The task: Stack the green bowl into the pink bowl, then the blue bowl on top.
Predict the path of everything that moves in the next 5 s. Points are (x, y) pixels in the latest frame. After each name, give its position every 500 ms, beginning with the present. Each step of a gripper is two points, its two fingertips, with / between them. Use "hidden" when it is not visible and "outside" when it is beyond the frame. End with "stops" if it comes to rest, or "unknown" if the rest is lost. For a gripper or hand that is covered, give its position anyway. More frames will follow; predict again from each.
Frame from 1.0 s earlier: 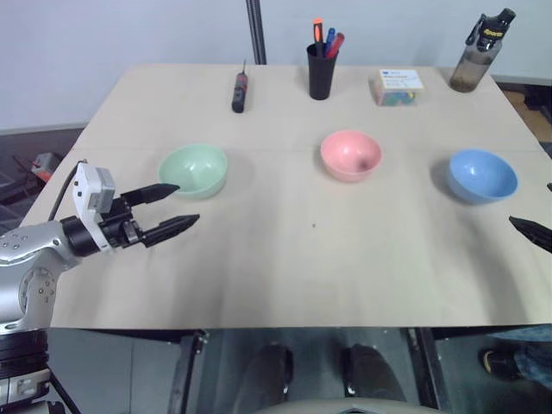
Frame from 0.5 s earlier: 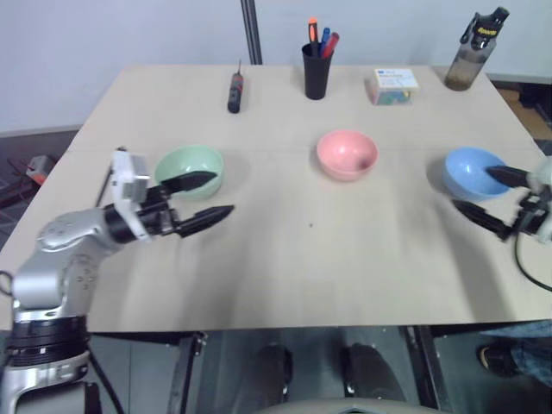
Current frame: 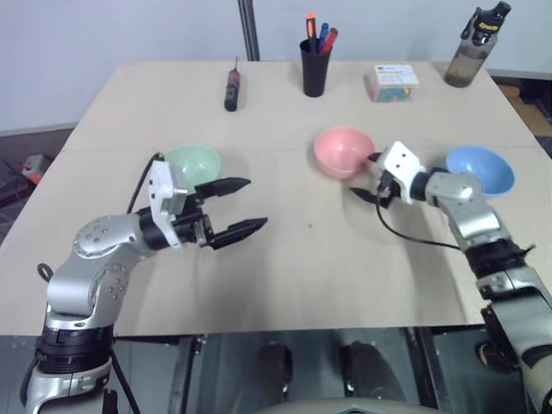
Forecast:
pink bowl: (348, 154) (337, 145) (333, 145) (328, 173) (324, 196) stops
green bowl: (190, 171) (190, 171) (190, 171) (190, 171) (190, 171) (189, 169) (260, 144) (335, 189) (329, 189) (323, 190) (323, 190)
blue bowl: (481, 174) (481, 174) (481, 174) (481, 174) (481, 174) (481, 174) (481, 174) (481, 174) (481, 174) (480, 174) (435, 157)
left gripper: (251, 181)/(268, 219) (239, 180)/(261, 217) (236, 177)/(260, 212) (212, 178)/(242, 203) (197, 177)/(227, 196) (205, 180)/(212, 185) (270, 171)/(275, 177) (331, 191)/(329, 212) (299, 153)/(305, 197) (268, 160)/(279, 204) (263, 165)/(278, 206)
right gripper: (367, 157)/(349, 188) (340, 167)/(336, 176) (330, 165)/(328, 175) (332, 158)/(324, 189) (332, 151)/(318, 199) (338, 151)/(321, 198) (385, 164)/(361, 204) (429, 178)/(394, 214) (444, 191)/(411, 228) (497, 165)/(461, 192) (435, 163)/(415, 180)

